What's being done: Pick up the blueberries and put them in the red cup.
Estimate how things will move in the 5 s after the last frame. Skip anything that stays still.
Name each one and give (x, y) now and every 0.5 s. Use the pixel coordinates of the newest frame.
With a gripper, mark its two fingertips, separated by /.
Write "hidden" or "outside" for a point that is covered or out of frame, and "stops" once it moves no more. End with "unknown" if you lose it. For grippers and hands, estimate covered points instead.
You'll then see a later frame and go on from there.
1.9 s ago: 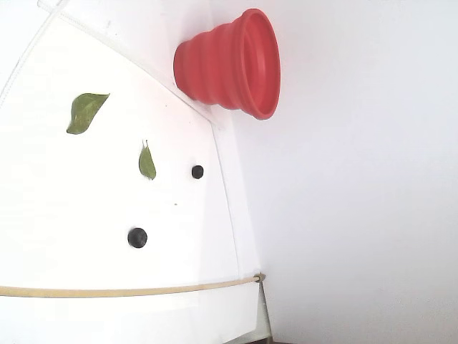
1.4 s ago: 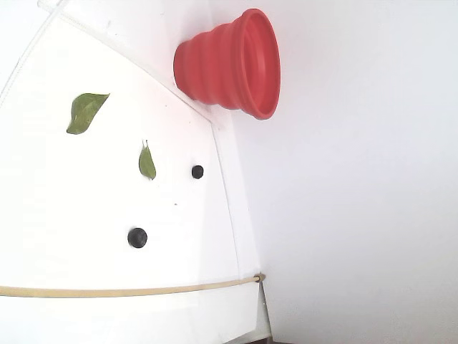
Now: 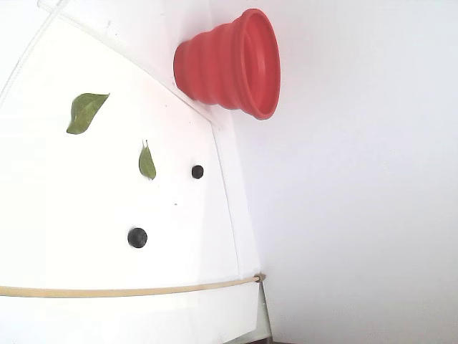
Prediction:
black gripper with pink tips: outside outside outside outside (395, 330)/(389, 343) (378, 319)/(373, 340) (349, 304)/(347, 330) (320, 291)/(322, 317) (291, 278)/(298, 304) (257, 269)/(269, 294) (222, 260)/(238, 286)

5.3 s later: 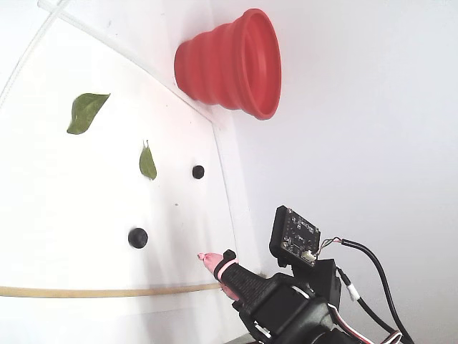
black gripper with pink tips: (200, 256)/(219, 282) (175, 249)/(199, 277) (160, 241)/(184, 269) (148, 230)/(172, 260) (136, 223)/(160, 254) (127, 221)/(151, 252) (120, 222)/(144, 253) (120, 220)/(143, 250) (121, 221)/(141, 248) (122, 223)/(139, 244) (126, 225)/(140, 240)

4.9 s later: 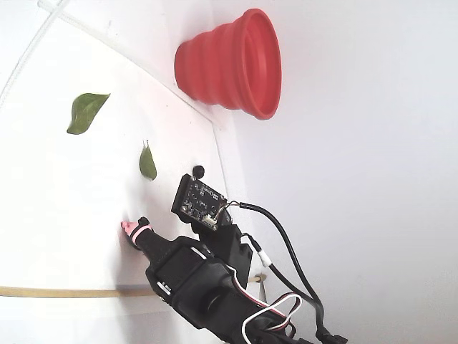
black gripper with pink tips: (123, 224)/(137, 240) (141, 224)/(154, 238) (167, 214)/(181, 226) (186, 204)/(199, 215) (205, 193)/(217, 204) (230, 176)/(242, 186) (255, 149)/(266, 160) (265, 130)/(276, 143) (282, 110)/(290, 123) (284, 96)/(293, 109) (287, 85)/(295, 99)

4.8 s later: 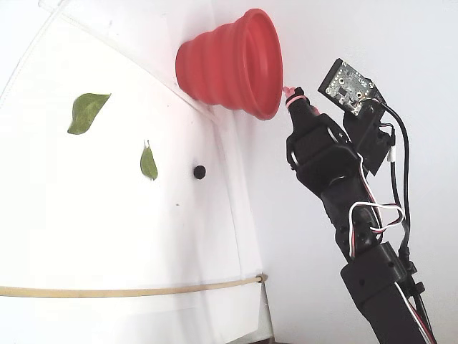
black gripper with pink tips: (285, 89)/(293, 102) (289, 80)/(298, 95) (266, 95)/(278, 108) (292, 107)/(302, 124) (293, 132)/(303, 153) (287, 146)/(296, 167) (271, 157)/(281, 179) (246, 163)/(256, 186) (237, 161)/(247, 189) (223, 162)/(233, 190) (217, 158)/(227, 186)

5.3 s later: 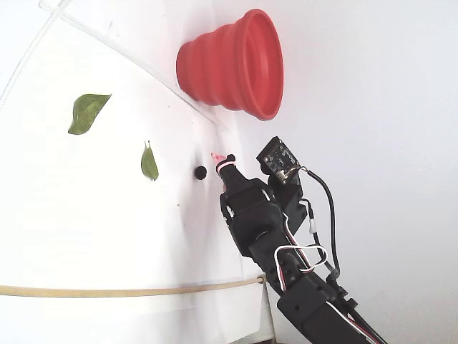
black gripper with pink tips: (213, 155)/(223, 183) (203, 155)/(214, 183) (194, 157)/(206, 182) (191, 158)/(203, 180) (191, 158)/(203, 177) (192, 159)/(202, 174) (191, 163)/(201, 175) (192, 166)/(201, 176) (205, 159)/(214, 169) (220, 150)/(229, 160) (242, 132)/(251, 142)

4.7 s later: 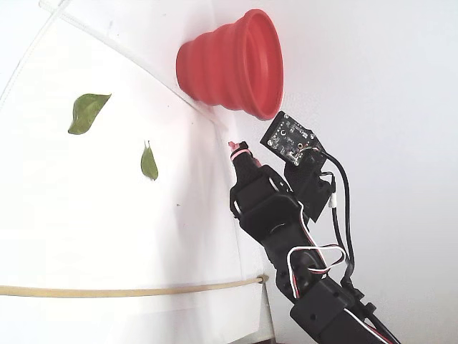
black gripper with pink tips: (230, 143)/(239, 153) (250, 124)/(259, 134) (266, 113)/(274, 124) (277, 95)/(285, 107) (288, 77)/(296, 90) (285, 71)/(296, 87) (278, 84)/(289, 99) (283, 90)/(295, 107) (297, 108)/(305, 132) (315, 126)/(319, 157) (342, 150)/(338, 186)

